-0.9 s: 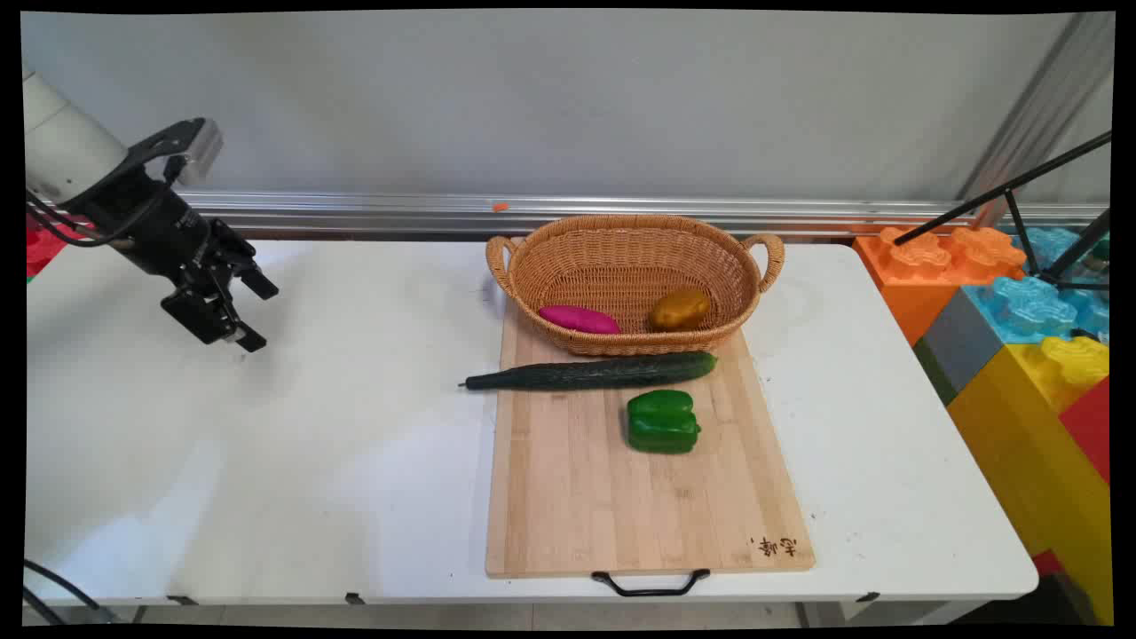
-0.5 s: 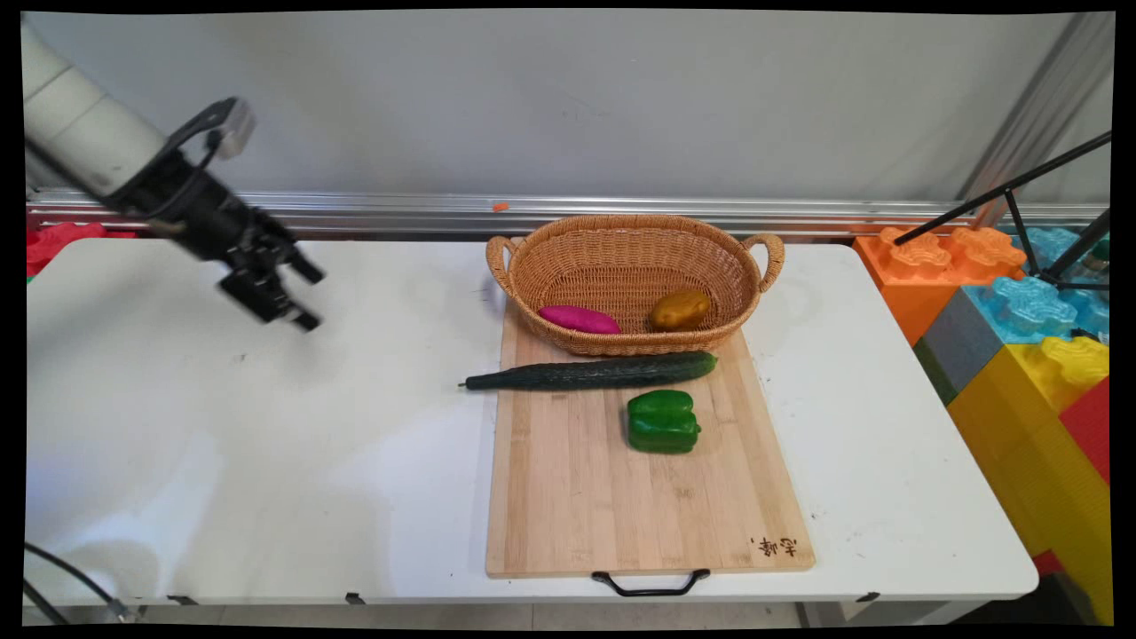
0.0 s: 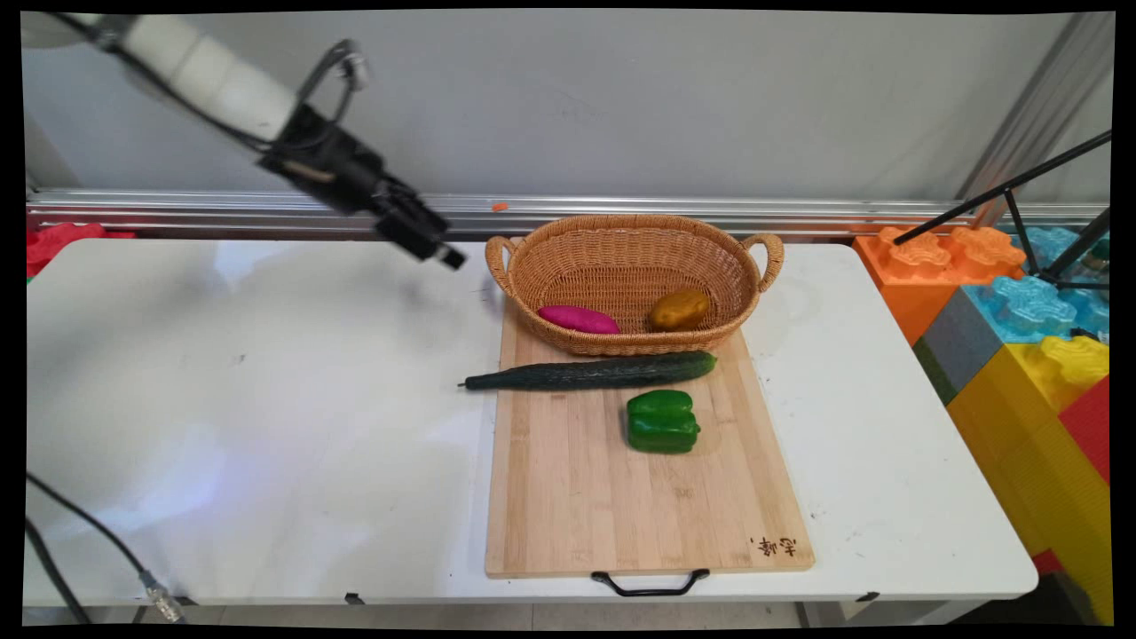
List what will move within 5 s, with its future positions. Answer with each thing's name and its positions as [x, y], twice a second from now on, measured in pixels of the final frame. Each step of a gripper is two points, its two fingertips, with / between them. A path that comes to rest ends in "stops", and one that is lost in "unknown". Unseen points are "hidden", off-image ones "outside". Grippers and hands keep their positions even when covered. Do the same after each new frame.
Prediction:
brown potato: [678, 311] [678, 311] [678, 311] [678, 311] [680, 308] [692, 284] [705, 261] [673, 297] [641, 332] [567, 402] [549, 434]
black robot gripper: [458, 264]/[444, 229] [576, 259]/[558, 238] [651, 284]/[651, 264] [681, 302]/[685, 283] [694, 310]/[701, 294] [710, 289]/[713, 272] [726, 268]/[726, 250] [693, 310]/[685, 284] [659, 351]/[644, 317] [568, 427]/[559, 388] [545, 463]/[541, 422]

